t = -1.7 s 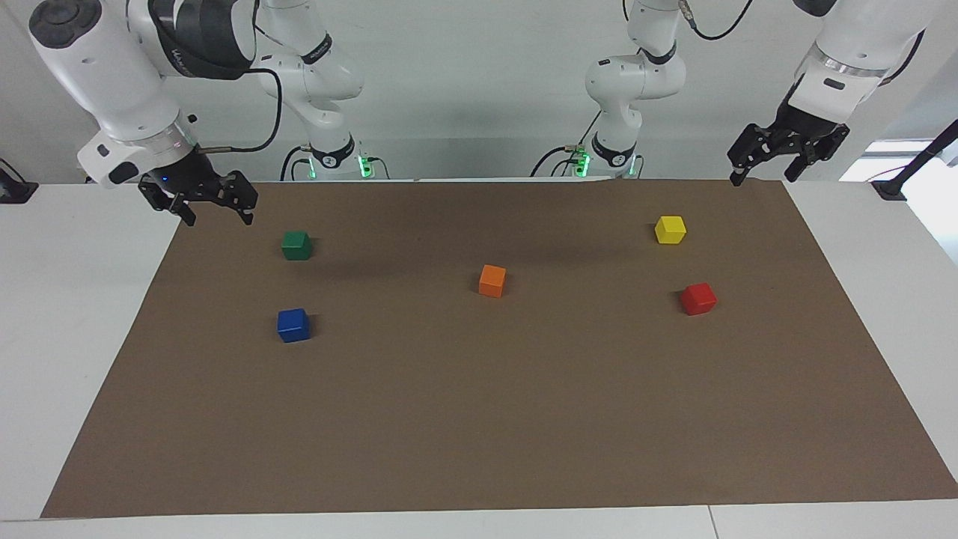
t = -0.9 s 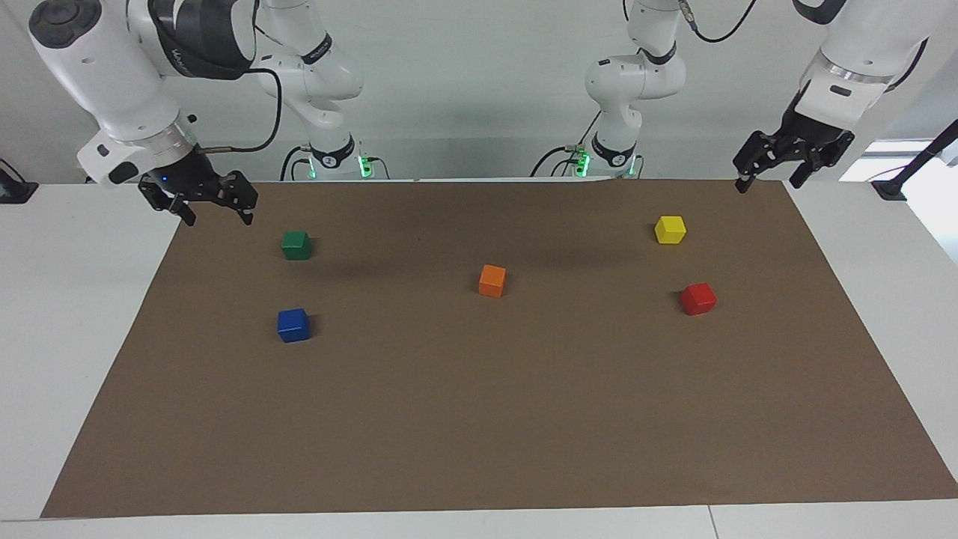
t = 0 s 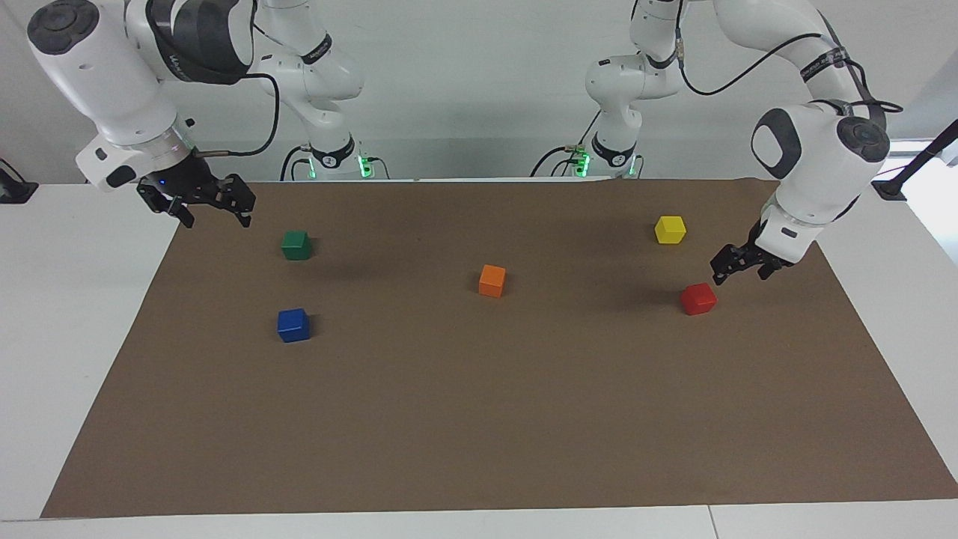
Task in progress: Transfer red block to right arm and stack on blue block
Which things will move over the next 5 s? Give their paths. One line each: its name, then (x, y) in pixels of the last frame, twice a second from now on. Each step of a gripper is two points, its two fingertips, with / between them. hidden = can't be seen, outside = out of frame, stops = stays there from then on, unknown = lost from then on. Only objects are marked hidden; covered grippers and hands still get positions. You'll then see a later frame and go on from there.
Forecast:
red block: (698, 299) (698, 299) (702, 299) (705, 295) (687, 252) (626, 218) (579, 221) (536, 226) (508, 232) (480, 239) (469, 248)
robot's left gripper: (714, 286)/(754, 281) (694, 295)/(731, 289) (686, 304)/(717, 298) (696, 301)/(714, 295) (680, 262)/(695, 248) (626, 228)/(627, 210) (572, 233)/(562, 210) (537, 237)/(527, 215) (504, 246)/(497, 224) (473, 256)/(468, 236) (463, 264)/(460, 244)
robot's right gripper: (195, 224)/(247, 224) (221, 250)/(264, 241) (290, 276)/(312, 255) (329, 276)/(331, 250) (360, 287)/(348, 256) (382, 281)/(365, 249) (400, 271)/(383, 244) (406, 269)/(390, 242) (417, 273)/(404, 247) (437, 271)/(424, 244) (454, 271)/(441, 243)

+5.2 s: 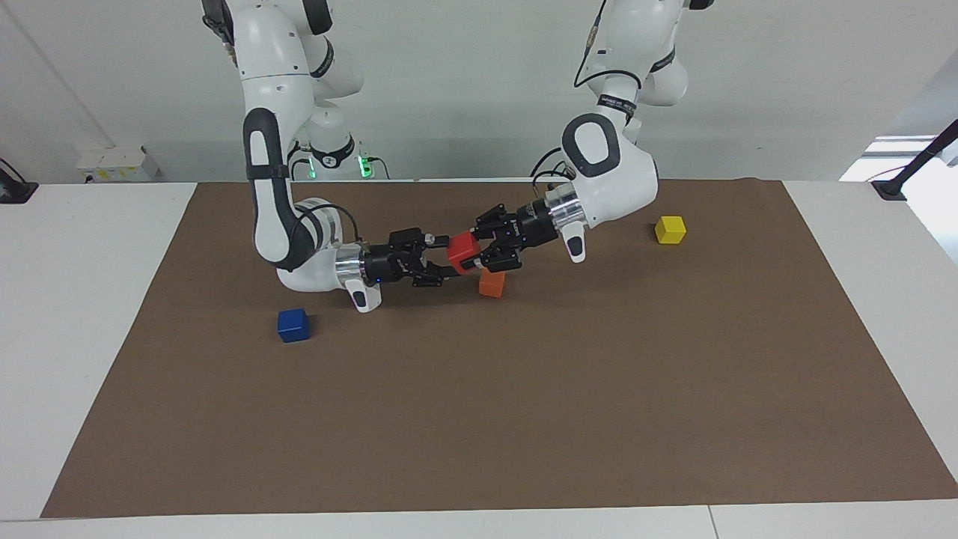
red block: (464, 252) (463, 253) (461, 253) (464, 257) (464, 260) (464, 263) (464, 266) (435, 278) (372, 298) (298, 302) (264, 302)
robot's left gripper: (463, 265)/(459, 245) (461, 266)/(458, 246) (460, 266)/(456, 245) (461, 268)/(458, 248) (462, 270)/(458, 249) (464, 272)/(459, 244) (494, 280)/(487, 251) (581, 262)/(592, 246) (676, 254)/(709, 245) (725, 197)/(762, 187) (725, 182)/(767, 171)
robot's right gripper: (461, 270)/(449, 243) (460, 272)/(448, 245) (470, 271)/(458, 244) (472, 268)/(463, 247) (472, 266)/(465, 249) (473, 269)/(466, 253) (472, 274)/(466, 257) (448, 287)/(445, 270) (380, 303)/(393, 295) (289, 307)/(314, 303) (244, 308)/(274, 305)

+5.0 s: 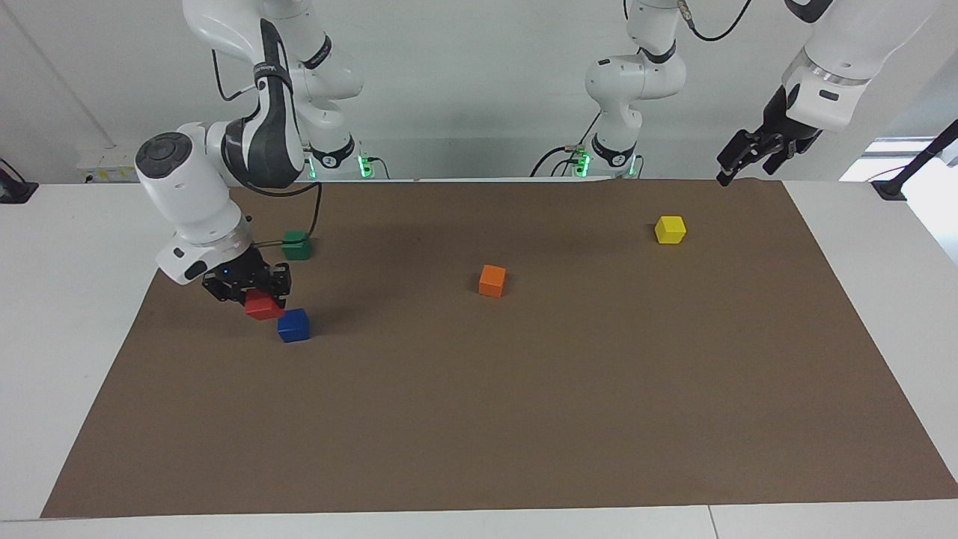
red block: (263, 302) (265, 313) (283, 312) (288, 310) (281, 310) stops
robot's left gripper: (725, 183)/(767, 171) (723, 189)/(768, 181) (720, 191)/(766, 184) (717, 191)/(763, 183) (710, 195)/(757, 190) (697, 214)/(742, 208) (698, 199)/(743, 193) (694, 188)/(739, 182) (696, 194)/(741, 188) (700, 209)/(748, 208) (698, 208)/(746, 208)
robot's right gripper: (244, 308)/(274, 306) (257, 320)/(287, 318) (280, 318)/(307, 316) (274, 315)/(302, 313) (265, 315)/(293, 314) stops

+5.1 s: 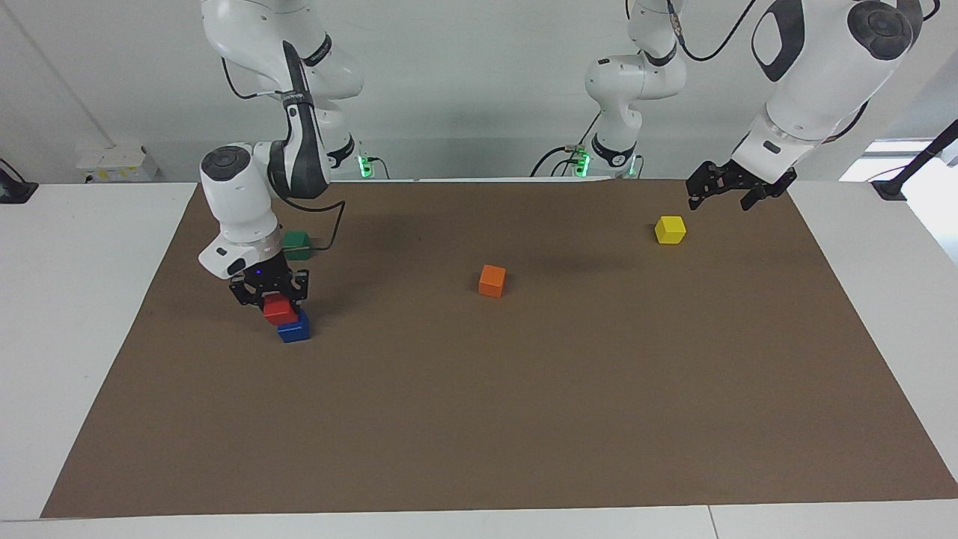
robot's right gripper: (267, 313)/(294, 311) (267, 313)/(295, 311) (261, 318)/(289, 315) (263, 320)/(291, 317) (268, 321)/(296, 317) (270, 321)/(297, 318) (269, 321)/(298, 318) (260, 319)/(305, 314) (259, 313)/(305, 309) (248, 276)/(296, 272) (238, 218)/(287, 214)

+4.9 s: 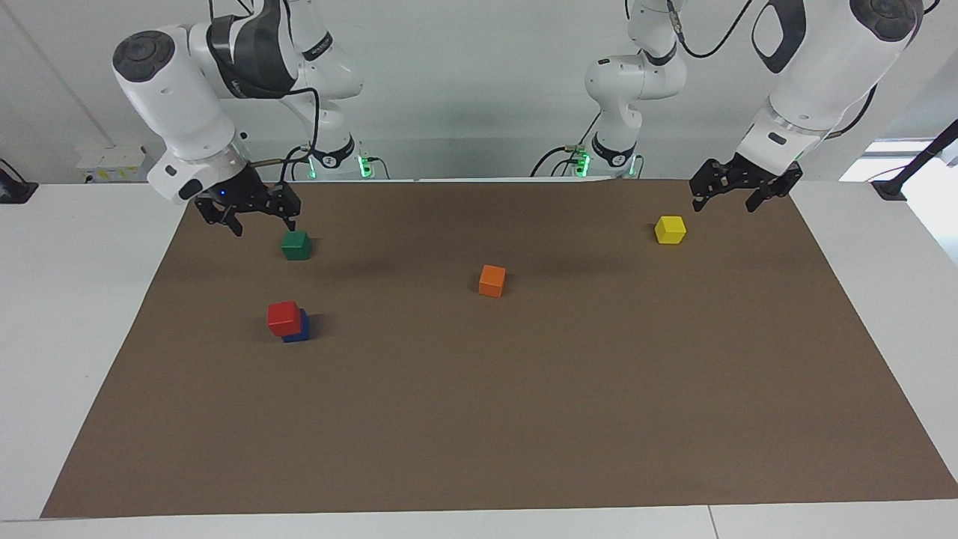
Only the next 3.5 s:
robot's right gripper: (241, 229)/(290, 225) (219, 210)/(270, 207) (208, 217)/(259, 215) (199, 212)/(252, 211) stops

